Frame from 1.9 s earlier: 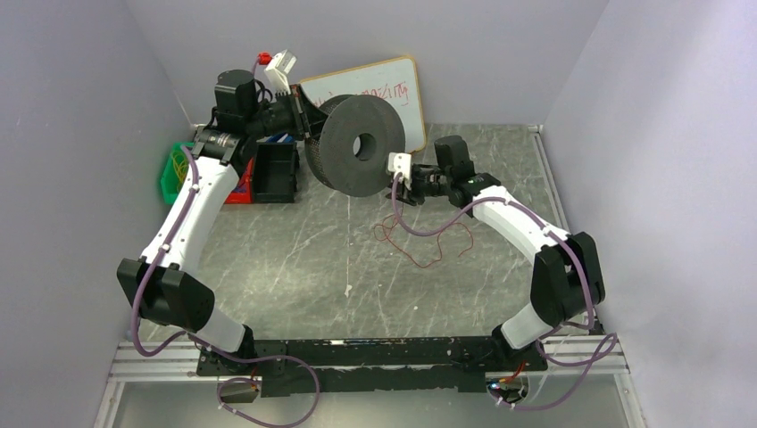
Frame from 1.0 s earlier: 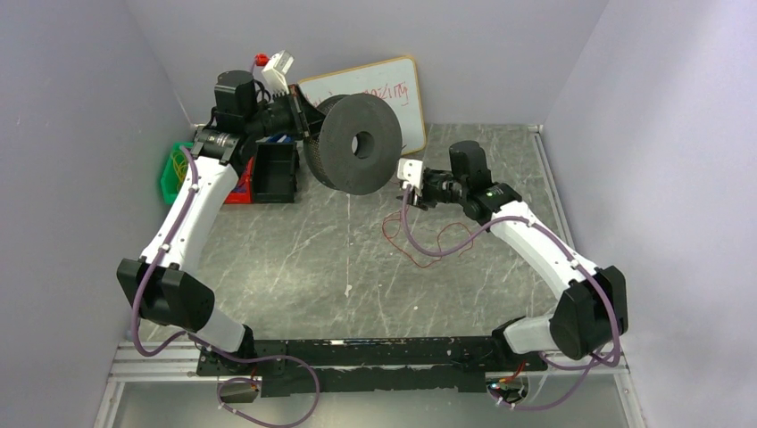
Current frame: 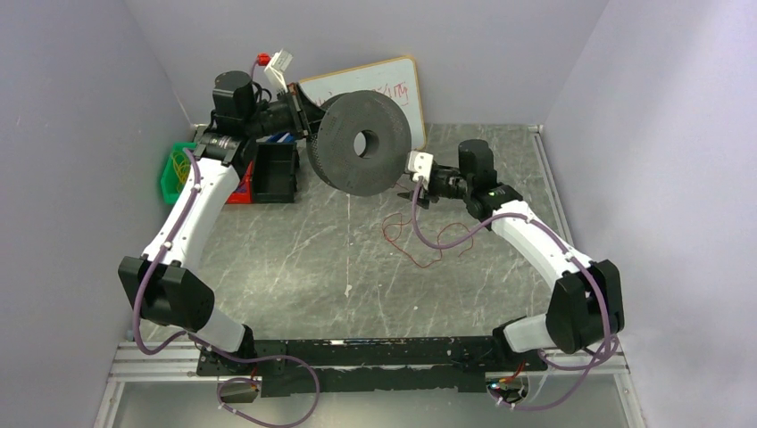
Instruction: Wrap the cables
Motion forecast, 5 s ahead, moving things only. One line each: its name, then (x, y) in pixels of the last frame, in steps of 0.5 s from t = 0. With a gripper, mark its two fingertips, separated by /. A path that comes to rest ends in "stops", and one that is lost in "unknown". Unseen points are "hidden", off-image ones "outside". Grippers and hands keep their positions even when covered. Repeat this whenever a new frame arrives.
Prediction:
dark grey spool: (358, 142) (359, 141) (360, 141) (359, 140) (358, 139) (358, 138) (353, 140) (344, 152) (348, 164) (352, 172) (350, 172)
thin red cable: (422, 239) (422, 239) (422, 239) (422, 239) (422, 239) (421, 239) (419, 239) (412, 240) (408, 242) stops
robot's left gripper: (341, 122)/(341, 122) (343, 123)/(343, 123) (342, 122)/(343, 122) (339, 122)/(339, 122) (339, 120)/(339, 120) (339, 122)/(339, 122) (331, 119)/(331, 119) (325, 136)/(326, 136) (342, 149)/(342, 149) (346, 155)/(346, 155) (337, 141)/(337, 141)
robot's right gripper: (397, 194)/(401, 174) (393, 199)/(396, 178) (391, 198)/(394, 177) (390, 198)/(393, 178) (388, 195)/(390, 179) (387, 192)/(389, 178) (384, 194)/(384, 194) (358, 205)/(358, 205) (356, 209)/(356, 209) (360, 217)/(360, 217) (348, 205)/(348, 205)

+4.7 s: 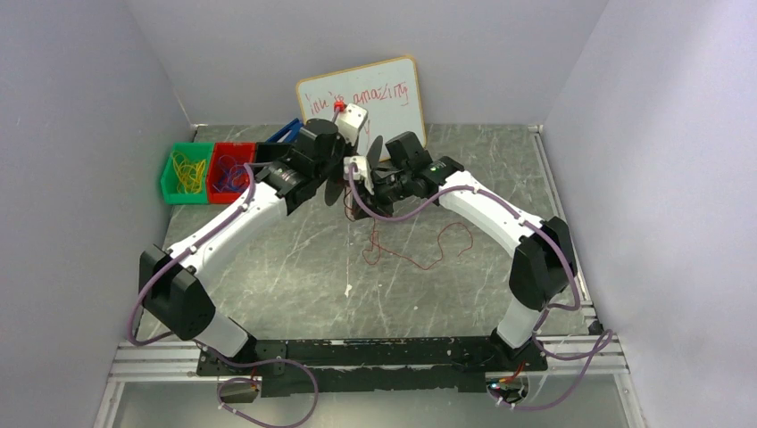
dark grey spool: (351, 174) (348, 171) (343, 168) (330, 160) (324, 141) (335, 127) (344, 129) (343, 125) (340, 120) (334, 114) (328, 124)
thin red cable: (405, 242) (400, 240) (394, 238) (385, 232) (382, 226) (386, 219) (390, 221) (391, 221) (393, 220) (391, 219) (383, 224)
robot's left gripper: (342, 151)/(342, 151) (331, 142)/(331, 142) (334, 142)/(334, 142) (314, 145)/(314, 145) (322, 117)/(322, 117) (327, 102)/(327, 103) (334, 104)/(334, 104) (334, 103)/(334, 103) (326, 94)/(326, 95) (320, 90)/(321, 90) (301, 90)/(301, 90)
robot's right gripper: (356, 216)/(356, 216) (343, 210)/(343, 210) (344, 204)/(344, 204) (357, 216)/(357, 216) (375, 212)/(369, 207) (389, 216)/(397, 178) (378, 217)/(384, 181) (365, 208)/(374, 175) (370, 205)/(379, 176) (372, 189)/(373, 185) (349, 223)/(349, 223)

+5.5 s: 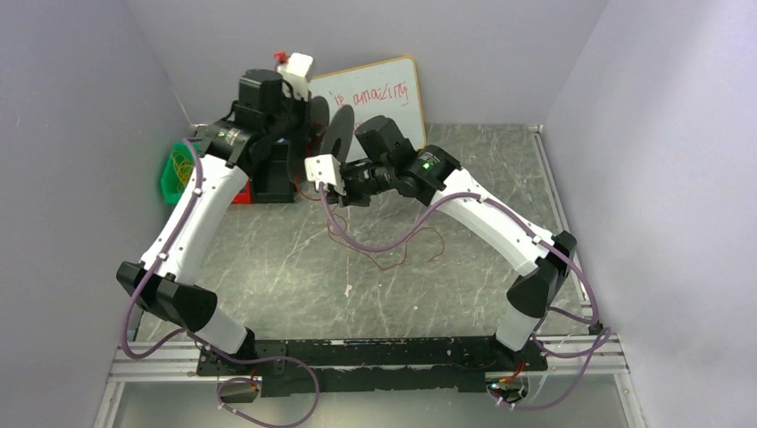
dark grey spool: (322, 140) (319, 173) (318, 190) (324, 193) (329, 197) (321, 207) (326, 195) (326, 170) (322, 149) (315, 149) (311, 145)
robot's left gripper: (310, 122)/(311, 123) (322, 144)/(322, 144) (333, 163)/(333, 163) (335, 165)/(335, 166) (328, 183)/(328, 183) (329, 187)/(329, 188) (328, 171)/(328, 171) (320, 142)/(320, 143) (311, 122)/(311, 122) (303, 125)/(303, 125) (298, 122)/(298, 122)
robot's right gripper: (327, 201)/(327, 201) (346, 200)/(346, 200) (359, 181)/(359, 181) (361, 190)/(361, 190) (371, 203)/(371, 203) (373, 195)/(373, 195) (374, 193)/(374, 193) (383, 191)/(379, 192) (391, 194)/(381, 190) (408, 153)/(413, 131) (398, 222)/(414, 195)

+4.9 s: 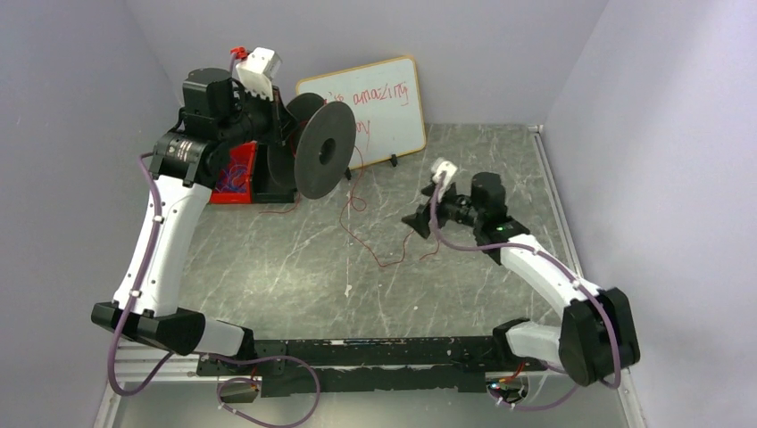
dark grey spool: (311, 145) (308, 139) (305, 132) (305, 130) (304, 129) (300, 139) (301, 155) (307, 171) (311, 193) (309, 198) (307, 201)
thin red cable: (367, 218) (364, 217) (361, 215) (354, 209) (350, 207) (339, 213) (329, 223) (327, 227) (333, 197) (332, 203) (330, 212)
robot's left gripper: (298, 122)/(298, 122) (292, 117)/(292, 117) (284, 110)/(284, 110) (285, 111)/(285, 111) (284, 111)/(284, 111) (277, 113)/(277, 113) (282, 128)/(282, 128) (297, 151)/(297, 151) (309, 166)/(309, 166) (317, 171)/(317, 171) (303, 170)/(303, 170)
robot's right gripper: (402, 217)/(419, 191) (376, 225)/(387, 193) (360, 221)/(368, 190) (355, 247)/(359, 219) (353, 235)/(353, 235) (342, 249)/(342, 249) (318, 262)/(318, 262) (304, 252)/(304, 252) (331, 180)/(331, 180) (365, 147)/(365, 147) (341, 165)/(341, 165)

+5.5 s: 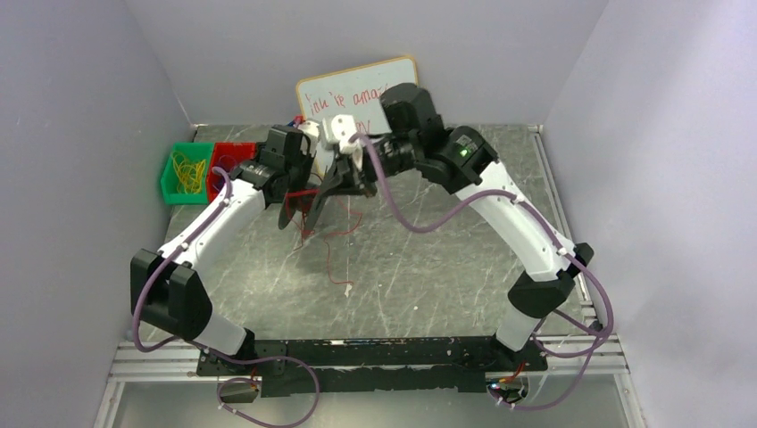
dark grey spool: (305, 203) (317, 210) (325, 195) (317, 159) (308, 144) (302, 153) (301, 187) (317, 194) (326, 185) (331, 172) (332, 156)
thin red cable: (329, 221) (348, 187) (366, 165) (361, 178) (339, 194) (321, 213) (327, 211) (345, 209) (356, 212) (351, 209) (345, 199)
robot's left gripper: (301, 177)/(301, 177) (309, 190)/(309, 190) (326, 174)/(327, 174) (302, 129)/(302, 129) (291, 126)/(292, 126) (283, 138)/(283, 138) (296, 163)/(296, 163) (315, 179)/(315, 179) (318, 156)/(318, 156) (319, 145)/(319, 145) (315, 122)/(315, 122)
robot's right gripper: (318, 193)/(318, 193) (368, 119)/(368, 119) (415, 137)/(415, 137) (398, 173)/(398, 173) (350, 221)/(350, 221) (313, 228)/(313, 228) (323, 204)/(323, 204) (358, 171)/(358, 171) (371, 183)/(371, 183) (370, 194)/(372, 180) (382, 226)/(384, 193)

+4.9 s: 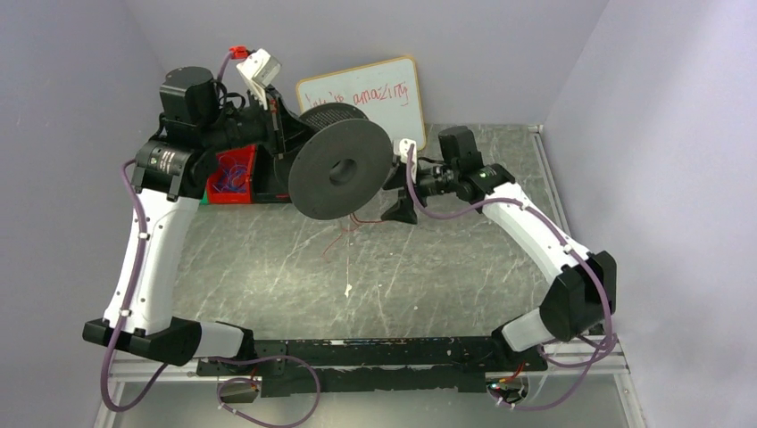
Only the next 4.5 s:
dark grey spool: (335, 161) (318, 130) (311, 114) (311, 115) (309, 112) (305, 107) (301, 126) (297, 148) (303, 173) (309, 199)
thin red cable: (347, 207) (337, 160) (320, 147) (324, 155) (326, 154) (324, 154) (317, 162) (310, 171) (317, 185) (325, 199)
robot's left gripper: (319, 130)/(319, 130) (300, 105)/(300, 105) (287, 93)/(288, 93) (286, 97)/(286, 97) (283, 96)/(283, 95) (279, 90)/(279, 90) (263, 90)/(263, 90) (278, 127)/(278, 127) (307, 159)/(307, 159) (313, 176)/(313, 176)
robot's right gripper: (381, 217)/(382, 190) (371, 212)/(377, 178) (348, 202)/(360, 171) (344, 190)/(357, 161) (342, 183)/(348, 164) (342, 189)/(343, 187) (344, 195)/(344, 195) (317, 190)/(317, 190) (335, 198)/(335, 198) (343, 181)/(343, 181)

